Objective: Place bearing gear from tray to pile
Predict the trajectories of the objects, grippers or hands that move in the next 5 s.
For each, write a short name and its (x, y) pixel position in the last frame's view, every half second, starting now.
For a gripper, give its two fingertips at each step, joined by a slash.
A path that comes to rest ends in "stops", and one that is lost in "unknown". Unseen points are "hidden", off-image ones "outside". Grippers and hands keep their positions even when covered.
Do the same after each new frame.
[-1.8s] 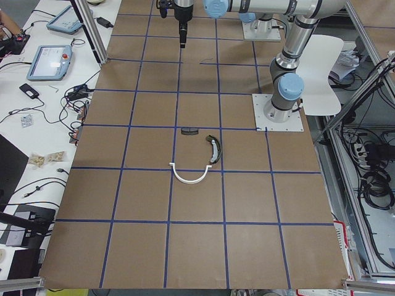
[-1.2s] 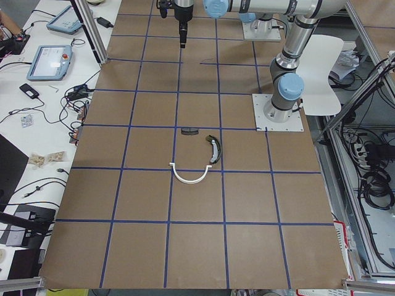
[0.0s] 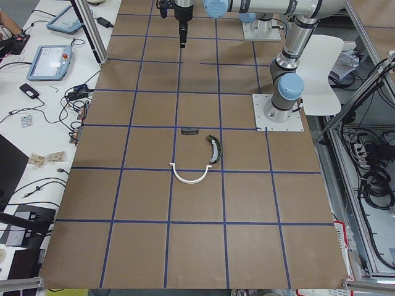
small black bearing gear: hidden hidden hidden hidden (167, 36) (173, 48) (181, 60) (186, 63) (188, 65) stops
robot's right gripper: outside outside outside (173, 1)/outside (168, 29)/(170, 27) (173, 53)/(175, 51) (184, 63)/(185, 60) (188, 66)/(189, 64) (187, 67)/(190, 61) (180, 43)/(184, 35) (178, 13)/(182, 6)

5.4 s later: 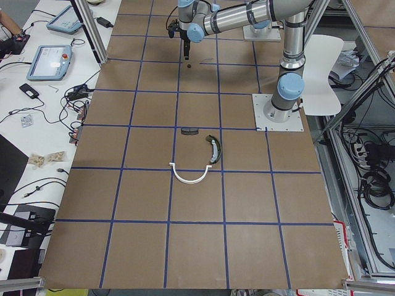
small black bearing gear: (189, 66) (189, 66) (189, 66) (189, 66) (189, 66) (189, 71) (189, 80) (189, 91) (191, 119) (192, 137) (193, 143)
robot's left gripper: (187, 60)/(188, 49) (189, 66)/(190, 56) (189, 68)/(189, 59) (189, 69)/(189, 63) (190, 68)/(190, 66) (190, 65)/(190, 62) (191, 67)/(191, 64) (191, 94)/(191, 91) (193, 128)/(193, 124) (192, 141)/(193, 137) (192, 144)/(193, 134)

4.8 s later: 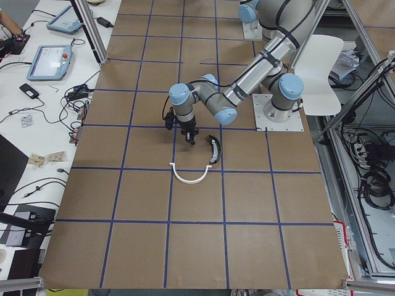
small black bearing gear: hidden hidden hidden hidden (191, 51) (193, 57) (197, 67) stops
robot's left gripper: (193, 142)/(193, 138) (190, 135)/(191, 121) (182, 84)/(181, 71) (181, 47)/(181, 35) (182, 46)/(182, 33) (182, 47)/(182, 34) stops
robot's right gripper: outside outside (185, 4)/(185, 3) (183, 27)/(184, 25) (187, 46)/(189, 44) (195, 60)/(197, 58) (198, 68)/(199, 67) (195, 68)/(199, 64) (185, 49)/(191, 43) (189, 17)/(193, 10) outside

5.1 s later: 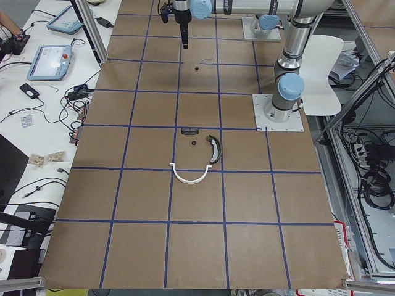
small black bearing gear: (197, 68) (197, 68) (197, 68) (197, 68) (197, 68) (195, 71) (191, 76) (188, 100) (188, 121) (191, 132) (193, 143)
robot's left gripper: (186, 49)/(185, 38) (197, 62)/(196, 52) (198, 70)/(197, 60) (196, 72)/(195, 63) (197, 73)/(197, 67) (197, 69)/(196, 66) (193, 72)/(193, 68) (187, 102)/(187, 98) (190, 134)/(191, 129) (193, 147)/(193, 143) (191, 149)/(192, 138)

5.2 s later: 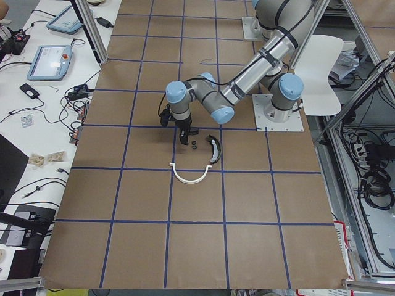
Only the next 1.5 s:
robot's left gripper: (186, 143)/(188, 129) (176, 97)/(177, 84) (177, 59)/(178, 48) (180, 51)/(181, 40)

